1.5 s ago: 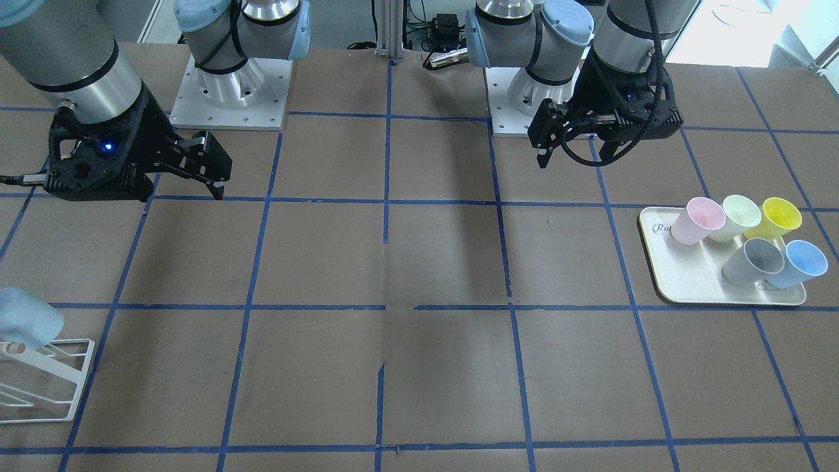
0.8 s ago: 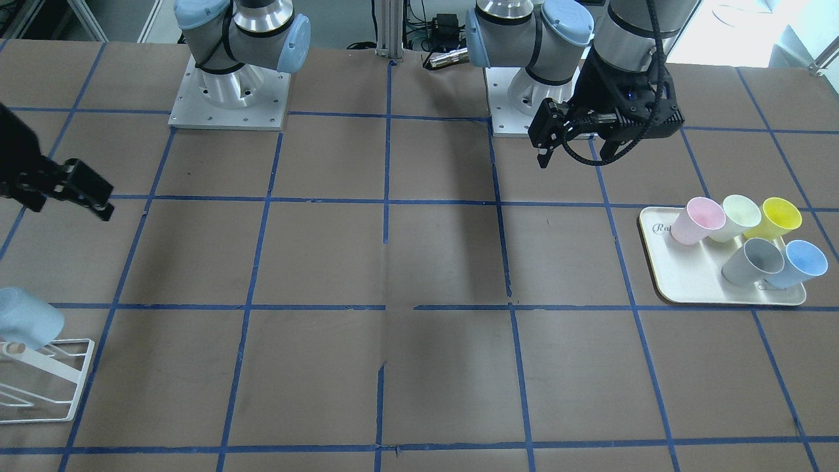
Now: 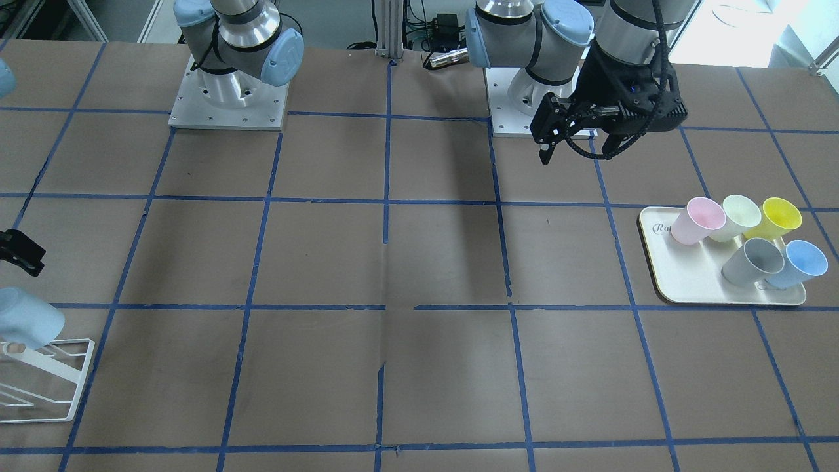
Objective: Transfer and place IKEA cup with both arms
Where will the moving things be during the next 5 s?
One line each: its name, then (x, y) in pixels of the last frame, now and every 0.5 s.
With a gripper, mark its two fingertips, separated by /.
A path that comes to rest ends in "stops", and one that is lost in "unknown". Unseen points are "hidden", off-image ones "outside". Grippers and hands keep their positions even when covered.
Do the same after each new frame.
light blue cup: (26, 317) (26, 318) (26, 319) (24, 321) (19, 323) (10, 307) (11, 285) (90, 255) (169, 219) (245, 174) (322, 130)
robot's left gripper: (602, 157)/(546, 161) (597, 160)/(541, 164) (574, 161)/(520, 159) (517, 163)/(469, 148) (441, 147)/(406, 114) (422, 157)/(418, 123) (416, 149)/(422, 114) (396, 135)/(397, 96) (394, 131)/(395, 90) (394, 129)/(395, 86) (407, 143)/(411, 101)
robot's right gripper: (32, 270)/outside (45, 291)/outside (40, 306)/outside (38, 312)/outside (29, 314)/outside outside outside (60, 231)/(19, 238) (221, 196)/(186, 225) (297, 166)/(273, 208) (333, 100)/(315, 149)

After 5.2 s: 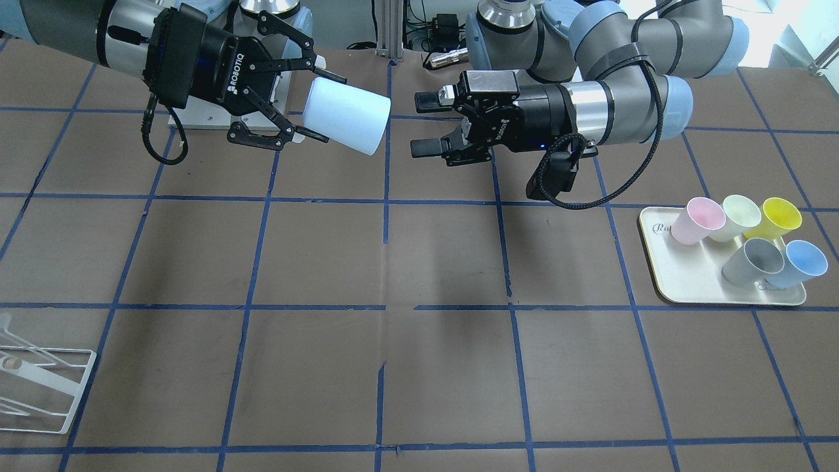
light blue cup: (347, 115) (355, 111) (362, 107) (359, 101) (360, 105) (388, 129) (415, 153) (461, 198) (528, 212) (602, 214) (676, 216)
robot's left gripper: (409, 146)/(414, 104) (403, 126)/(412, 83) (384, 104)/(395, 58) (360, 87)/(364, 47) (353, 66)/(354, 59) (365, 72)/(366, 68) (407, 134)/(406, 132) (447, 195)/(446, 194) (500, 224)/(498, 224) (588, 212)/(585, 212) (674, 192)/(671, 192)
robot's right gripper: (344, 87)/(328, 137) (361, 76)/(347, 127) (362, 76)/(349, 127) (361, 69)/(344, 132) (357, 63)/(338, 136) (333, 86)/(309, 154) (299, 119)/(267, 175) (218, 143)/(165, 178) (182, 169)/(118, 177) (232, 181)/(167, 179) (217, 183)/(149, 178)

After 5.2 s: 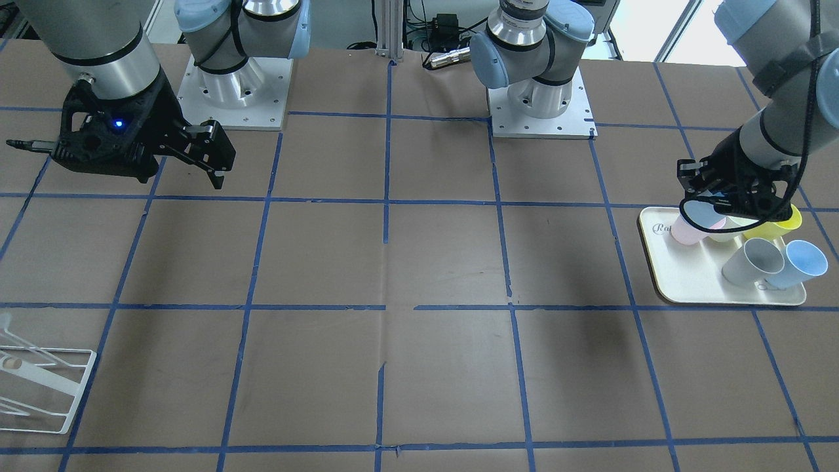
light blue cup: (701, 216) (706, 235) (712, 254) (715, 268) stops
robot's left gripper: (689, 195)/(686, 195) (710, 234)/(707, 234) (711, 251)/(707, 250) (704, 256)/(701, 255) (698, 261)/(694, 260) (717, 259)/(681, 251) (734, 247)/(683, 242) (682, 202)/(622, 198) (609, 156)/(550, 152) (602, 149)/(543, 145) (602, 151)/(543, 147)

